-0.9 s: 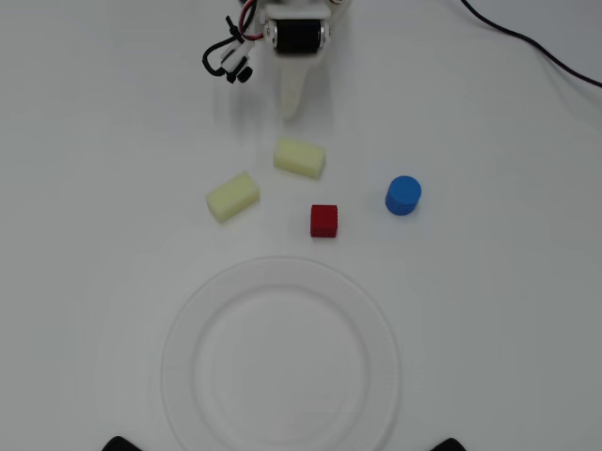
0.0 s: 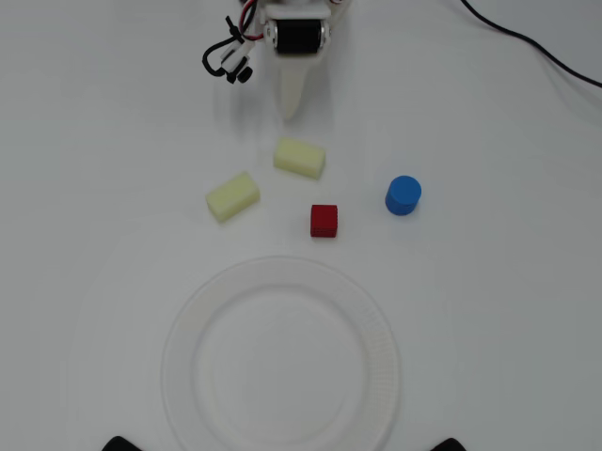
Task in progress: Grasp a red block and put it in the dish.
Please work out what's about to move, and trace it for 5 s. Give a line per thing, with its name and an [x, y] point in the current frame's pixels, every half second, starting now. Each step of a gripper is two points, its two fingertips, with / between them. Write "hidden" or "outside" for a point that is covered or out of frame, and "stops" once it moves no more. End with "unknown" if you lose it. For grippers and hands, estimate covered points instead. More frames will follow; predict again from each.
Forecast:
red block: [324, 221] [324, 221] [324, 221] [324, 221] [324, 221] [324, 221] [315, 244] [298, 283] [282, 321] [284, 317] [283, 313]
white robot gripper: [285, 117]/[289, 118] [288, 123]/[292, 125] [307, 142]/[311, 145] [342, 199]/[348, 204] [328, 210]/[337, 219] [313, 220]/[326, 234] [299, 247]/[312, 263] [284, 285]/[296, 301] [269, 322]/[280, 339] [269, 318]/[284, 335] [267, 287]/[303, 318]

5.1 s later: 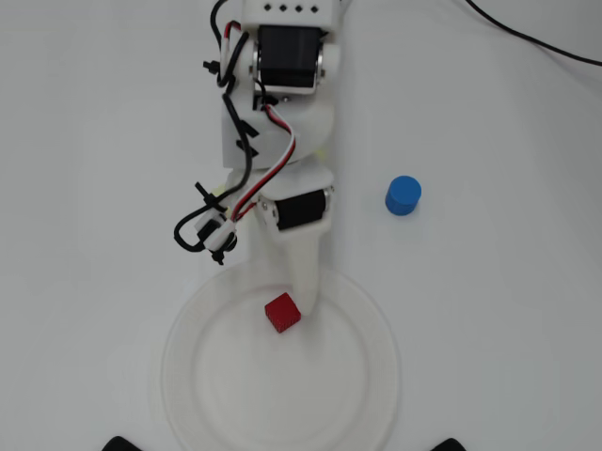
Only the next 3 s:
white robot gripper: [266, 281]/[307, 315] [286, 134]/[333, 160] [288, 106]/[317, 111] [290, 125]/[302, 140] [291, 122]/[294, 125] [290, 115]/[293, 117] [290, 116]/[293, 117]

